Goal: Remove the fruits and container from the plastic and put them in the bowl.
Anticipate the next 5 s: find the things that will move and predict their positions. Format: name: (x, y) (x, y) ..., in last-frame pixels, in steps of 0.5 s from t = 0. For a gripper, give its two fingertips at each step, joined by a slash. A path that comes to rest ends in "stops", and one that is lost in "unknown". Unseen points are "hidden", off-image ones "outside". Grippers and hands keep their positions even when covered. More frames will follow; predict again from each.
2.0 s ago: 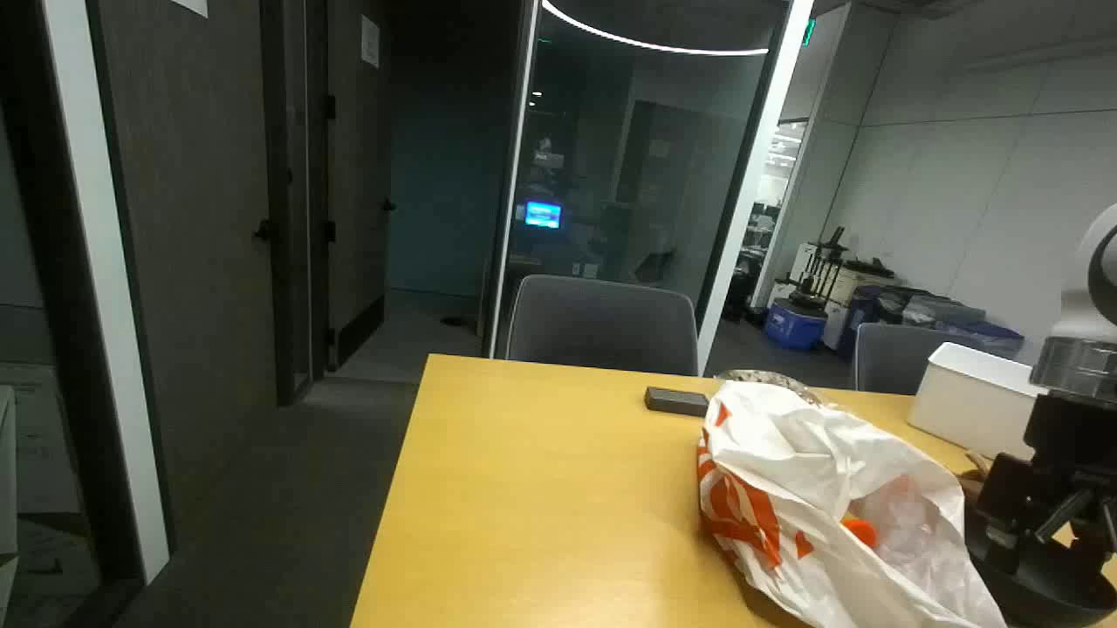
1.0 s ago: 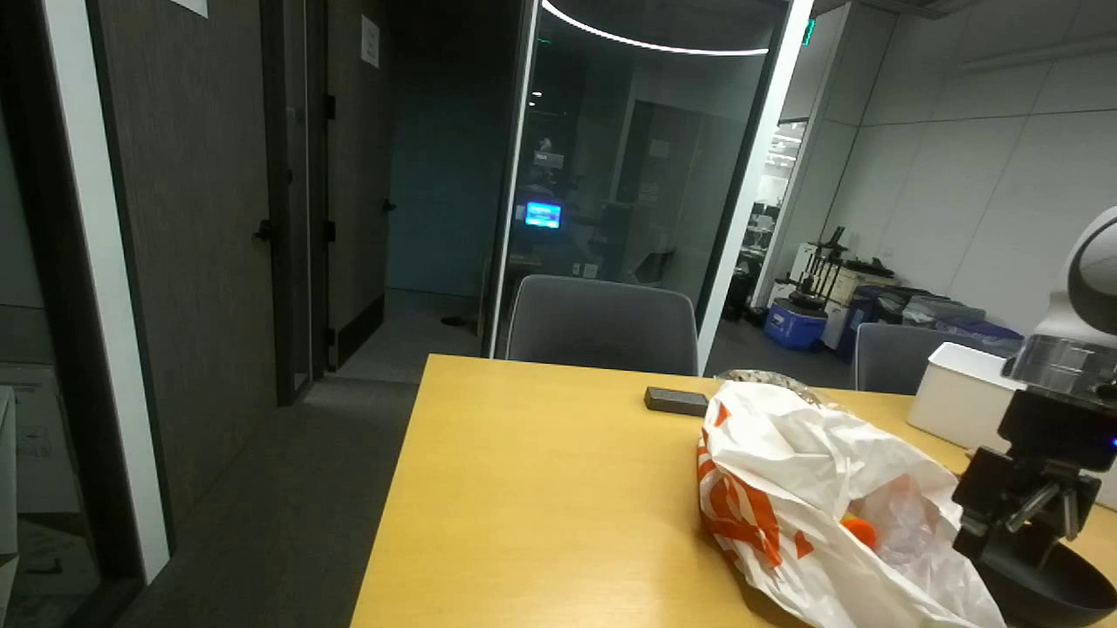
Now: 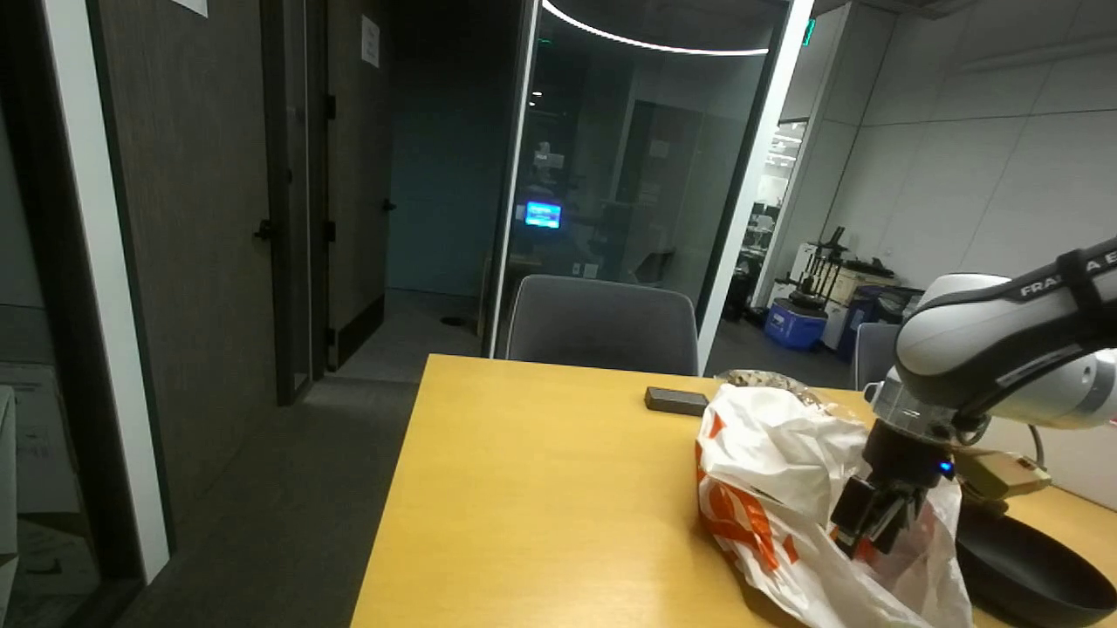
orange fruit: hidden hidden hidden hidden hidden (849, 511) (950, 491) (1084, 508) (1054, 540) (1030, 568) (1014, 576)
yellow container with orange lid: (853, 536) (845, 521) (836, 506) (829, 504) (831, 502) hidden (829, 506) stops
gripper: (877, 549)/(841, 560) (830, 515)/(788, 524) (825, 496)/(780, 503) (808, 498)/(767, 507) (810, 492)/(772, 500) (841, 502)/(805, 509) (941, 481)/(904, 487) (1100, 506)/(1039, 505) (1098, 546)/(1024, 534) (1052, 565)/(974, 547) (1048, 541)/(962, 517)

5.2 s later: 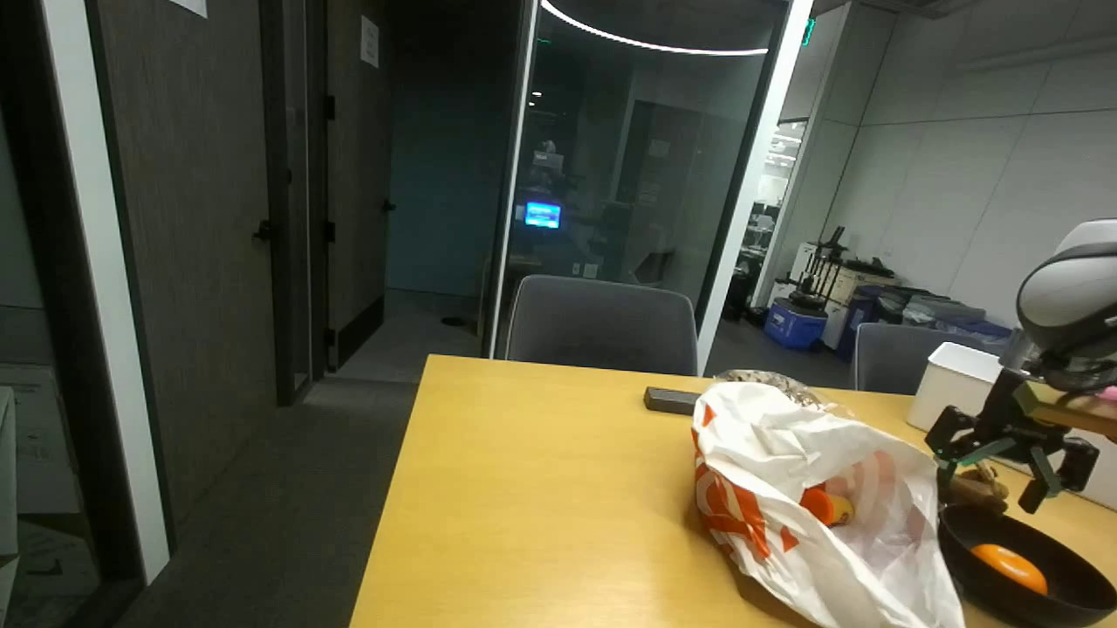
yellow container with orange lid: (826, 506) (829, 508) (831, 509) (832, 508) (832, 508) (830, 505) (827, 502) (828, 502) (829, 506) (914, 506) (998, 506)
gripper: (1024, 510)/(945, 488) (916, 474)/(856, 458) (888, 525)/(835, 516) (881, 539)/(828, 535) (859, 522)/(804, 522) (860, 509)/(802, 509) (852, 505)/(793, 504) (843, 513)/(791, 512) (826, 508)/(799, 507) (843, 499)/(816, 499) (922, 508)/(900, 508)

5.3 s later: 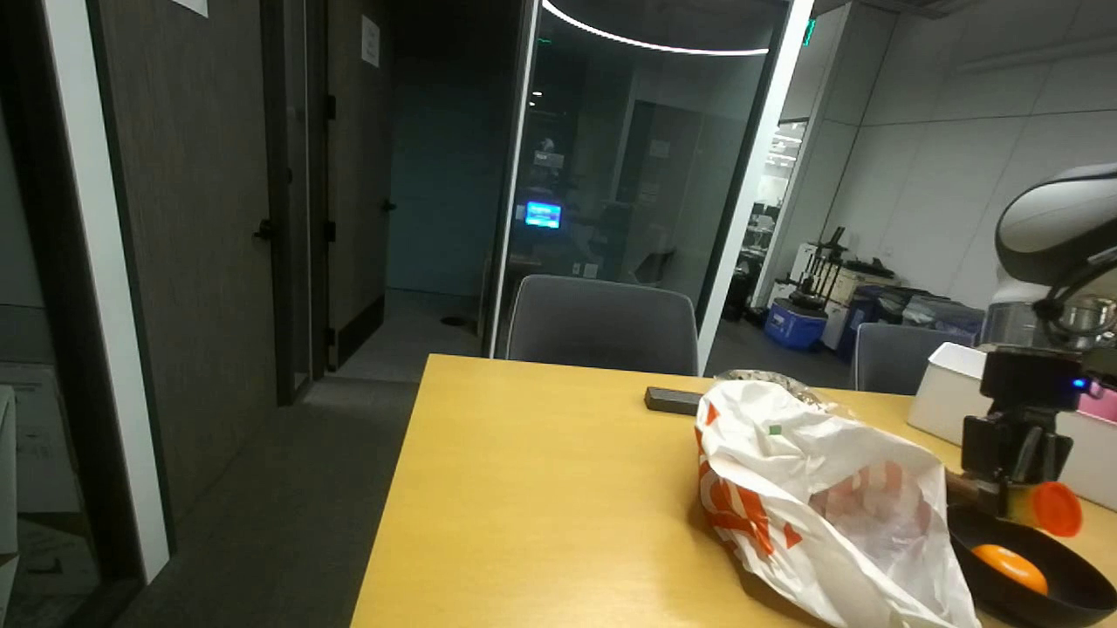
white plastic bag with orange print: (833, 509) (831, 509) (831, 509) (831, 509) (816, 505) (793, 498) (770, 492) stops
yellow container with orange lid: (1044, 506) (1088, 531) (1028, 546) (1008, 541) stops
gripper: (1012, 519)/(989, 518) (1085, 549)/(1047, 543) (1039, 558)/(998, 548) (1041, 534)/(959, 506) (956, 498)/(887, 471) (892, 480)/(835, 456) (911, 457)/(858, 439) (871, 448)/(839, 438) (838, 529)/(809, 523) (811, 521)/(771, 522) (813, 496)/(762, 495)

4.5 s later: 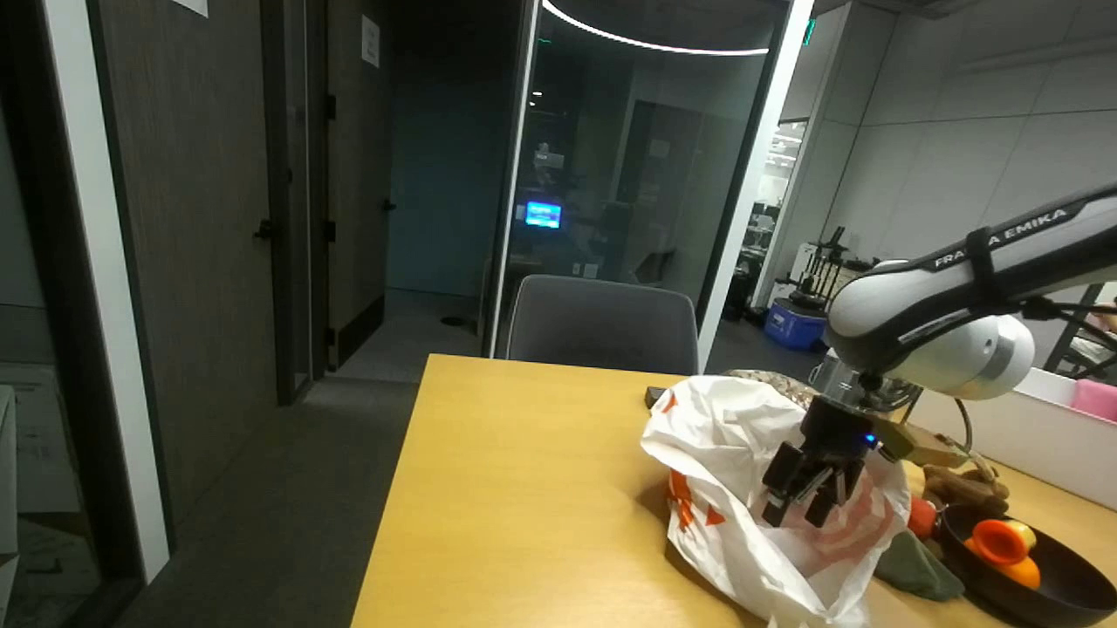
white plastic bag with orange print: (778, 494) (777, 492) (780, 490) (776, 488) (772, 483) (769, 479) (768, 476) (767, 467) (777, 476) (793, 494) (806, 494)
red strawberry: hidden (782, 485) (780, 482) (778, 475) (775, 469) (771, 464) (778, 455) (803, 447) (830, 455) (855, 471) (955, 467)
green fruit: hidden hidden hidden hidden hidden hidden hidden (759, 448) (760, 460) (761, 476) (776, 478)
gripper: (811, 524)/(773, 524) (813, 496)/(762, 496) (812, 484)/(757, 483) (806, 476)/(751, 475) (806, 469)/(750, 464) (786, 471)/(749, 466) (788, 463)/(760, 460) (805, 453)/(777, 450) (854, 463)/(830, 459) (849, 482)/(840, 478) (923, 494)/(935, 491)

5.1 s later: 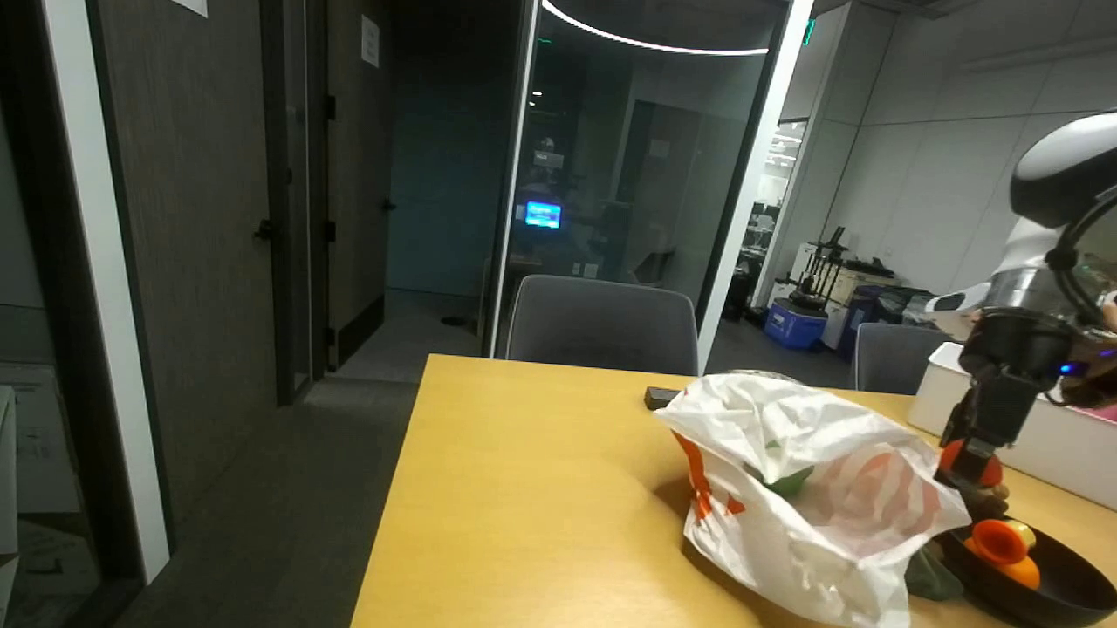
white plastic bag with orange print: (808, 494) (798, 499) (798, 499) (798, 499) (798, 499) (799, 499) (799, 499) (798, 499) (794, 499) (792, 499) (782, 494)
orange fruit: (1002, 569) (1002, 569) (1009, 563) (1017, 556) (1017, 552) (1005, 548) stops
yellow container with orange lid: (1002, 539) (1002, 539) (996, 544) (989, 549) (994, 563) (1003, 574) stops
red strawberry: (970, 466) (1054, 456) (1057, 510) (1054, 568) (1052, 595) stops
gripper: (945, 490)/(959, 486) (1038, 477)/(1044, 472) (1028, 528)/(1010, 525) (1050, 562)/(1004, 551) (1010, 508)/(946, 479) (900, 453)/(859, 427) (848, 519)/(821, 496) (851, 555)/(811, 546) (829, 520)/(780, 524) (849, 489)/(794, 500) (824, 472)/(767, 474)

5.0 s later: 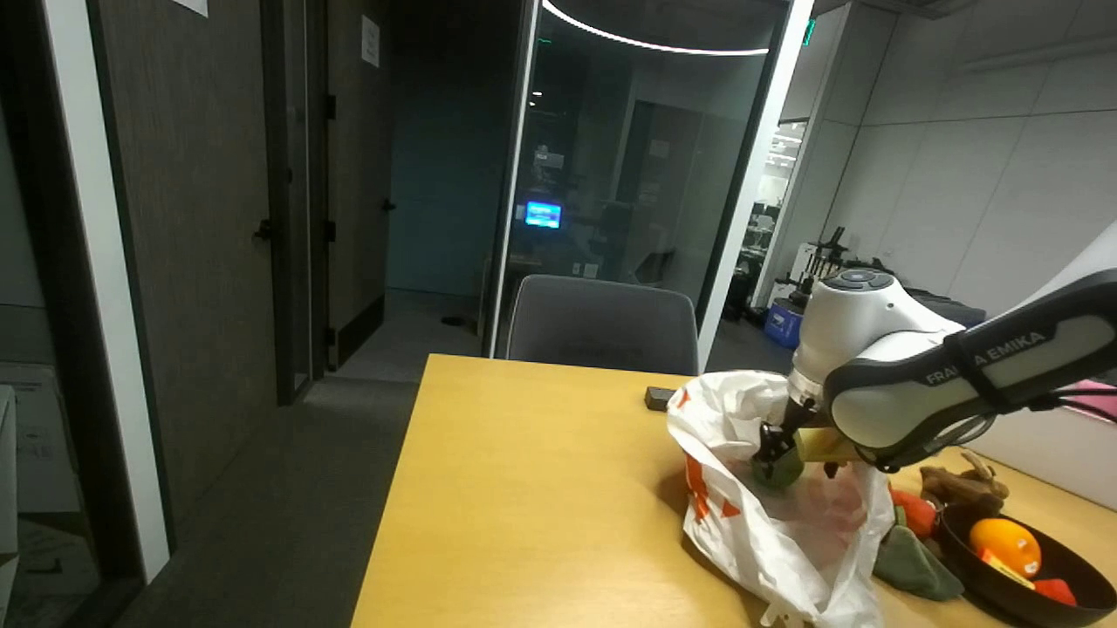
white plastic bag with orange print: (782, 494) (773, 485) (765, 478) (779, 476) (818, 480) (856, 483) (870, 492) (864, 503) stops
green fruit: (777, 466) (772, 457) (767, 452) (784, 446) (825, 439) (866, 431) (883, 434) (897, 443) (983, 433) (1062, 427) (1050, 469)
gripper: (824, 472)/(767, 474) (806, 459)/(751, 450) (787, 458)/(741, 448) (780, 460)/(735, 449) (813, 458)/(772, 444) (894, 455)/(868, 444) (883, 452)/(886, 442) (911, 465)/(961, 450) (1046, 435)/outside (1069, 460)/(1098, 436) (1043, 500)/(1025, 479)

